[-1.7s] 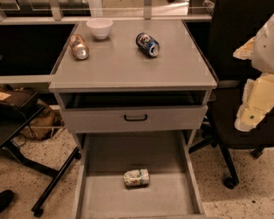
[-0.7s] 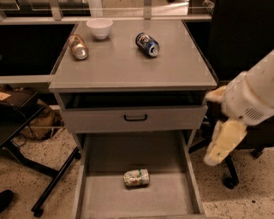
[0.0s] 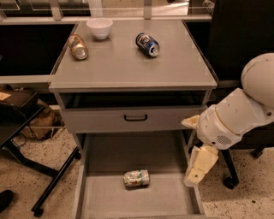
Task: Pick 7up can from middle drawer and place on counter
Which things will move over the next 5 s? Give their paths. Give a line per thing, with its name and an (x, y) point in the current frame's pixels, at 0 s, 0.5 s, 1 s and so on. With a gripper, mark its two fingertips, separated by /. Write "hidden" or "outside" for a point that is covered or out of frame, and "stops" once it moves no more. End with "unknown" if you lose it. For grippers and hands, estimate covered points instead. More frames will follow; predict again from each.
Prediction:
yellow-fingered robot gripper: (182, 123)/(189, 183) (174, 135)/(180, 191) (166, 147)/(171, 199) (157, 156)/(161, 205) (149, 160)/(148, 207) (144, 164)/(140, 208) (144, 165)/(140, 207) (144, 165)/(139, 205) (142, 166)/(137, 202) (141, 164)/(135, 199) (140, 162)/(132, 197)

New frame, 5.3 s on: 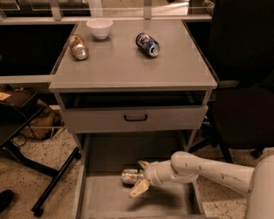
green and white 7up can: (134, 177) (131, 175) (128, 178) (127, 181) (127, 181) (128, 179) (130, 166) (140, 161) (149, 155) (152, 155) (148, 136)
yellow-fingered robot gripper: (138, 162)/(131, 195) (135, 161)/(127, 194) (131, 161)/(121, 192) (127, 164)/(117, 189) (123, 169)/(116, 183) (124, 166)/(117, 181) (125, 154)/(120, 169) (134, 148)/(130, 163) (142, 141)/(140, 158) (145, 140)/(142, 157) (140, 121)/(137, 138)

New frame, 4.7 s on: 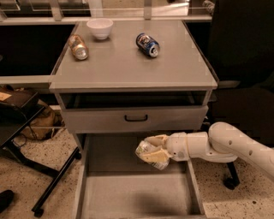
green and white 7up can: (152, 154) (146, 127) (143, 110) (140, 98) (135, 85) (129, 70) (122, 55) (124, 62) (125, 65) stops
yellow-fingered robot gripper: (145, 139)/(142, 157) (137, 112)/(135, 129) (132, 95)/(132, 111) (129, 83)/(130, 100) (124, 70)/(125, 86) (117, 55)/(117, 73) (110, 41)/(110, 59) (113, 49)/(112, 65) (115, 53)/(114, 68) stops

